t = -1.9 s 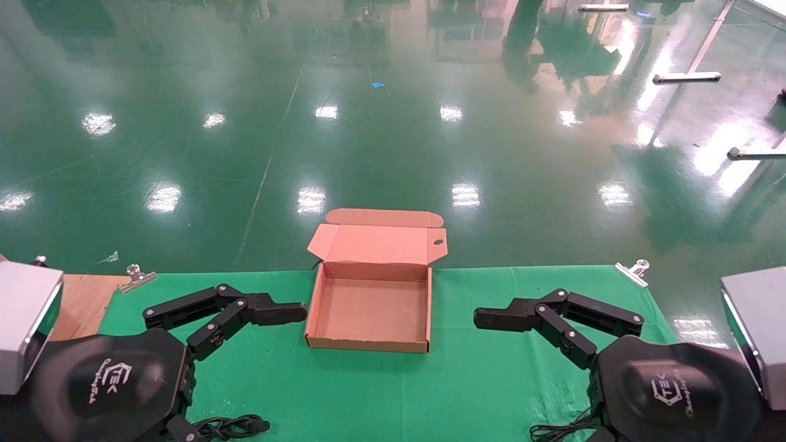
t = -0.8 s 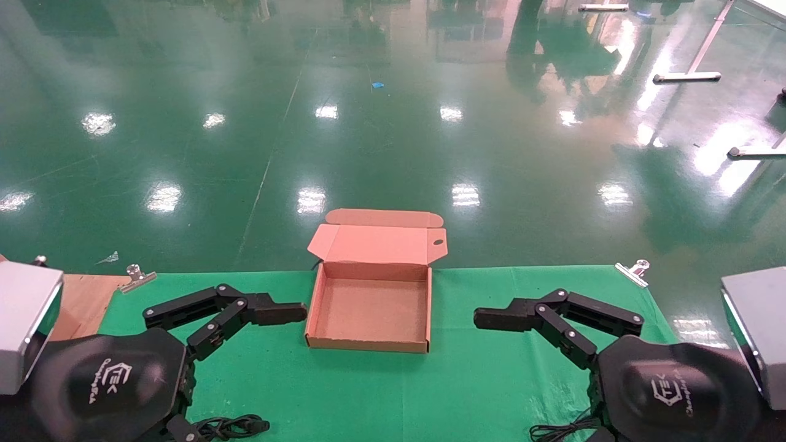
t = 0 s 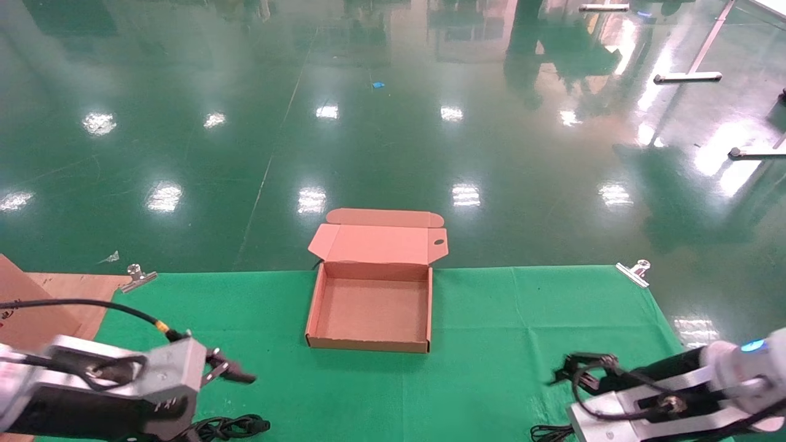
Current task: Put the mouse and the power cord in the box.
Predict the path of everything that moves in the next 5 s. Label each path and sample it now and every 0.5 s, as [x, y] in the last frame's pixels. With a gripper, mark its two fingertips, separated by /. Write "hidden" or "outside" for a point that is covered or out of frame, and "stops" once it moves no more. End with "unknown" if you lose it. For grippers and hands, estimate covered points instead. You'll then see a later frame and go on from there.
black bundled power cord: [209, 431] [209, 431] [209, 431] [209, 431] [209, 431] [204, 437] [199, 424] [206, 373] [244, 243] [284, 180] [323, 218]
black wired mouse: [639, 422] [639, 422] [639, 422] [639, 422] [639, 422] [637, 422] [622, 411] [583, 369] [495, 269] [439, 212] [433, 219]
robot's left gripper: outside/[255, 387] outside/[208, 401] outside/[219, 397] outside/[218, 405] outside/[217, 412] outside/[213, 432] outside/[214, 441] [221, 382]/[222, 379] [254, 257]/[255, 255] [291, 187]/[291, 184] [337, 216]/[337, 214]
robot's right gripper: outside/[551, 405] outside/[564, 403] outside/[557, 401] outside/[556, 401] outside/[555, 411] outside/[555, 428] [562, 440]/[558, 433] [532, 362]/[530, 359] [466, 248]/[465, 246] [417, 197]/[416, 194] [413, 194]/[412, 191]

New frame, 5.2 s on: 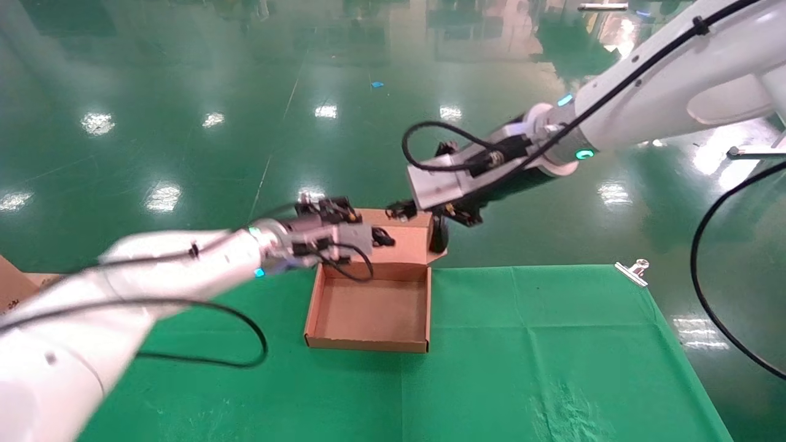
black bundled power cord: [339, 233] [351, 285] [356, 282] [361, 290] [366, 297] [369, 304] [368, 305] [367, 307] stops
black wired mouse: [430, 222] [452, 246] [437, 269] [423, 276] [408, 283] [395, 289] [384, 293] [373, 297] stops
robot's left gripper: [350, 234]/[351, 232] [359, 277]/[359, 275] [360, 282]/[361, 273] [342, 271]/[343, 246] [288, 273]/[287, 236] [274, 288]/[272, 247] [274, 289]/[271, 249] [277, 290]/[274, 249] [313, 302]/[301, 261] [340, 301]/[321, 258] [340, 309]/[319, 255]
robot's right gripper: [420, 213]/[419, 210] [432, 237]/[431, 235] [425, 244]/[424, 242] [400, 236]/[399, 233] [375, 234]/[374, 231] [373, 262]/[372, 260] [374, 274]/[373, 272] [376, 279]/[372, 268] [367, 328]/[363, 295] [361, 366]/[369, 310] [386, 383]/[401, 313]

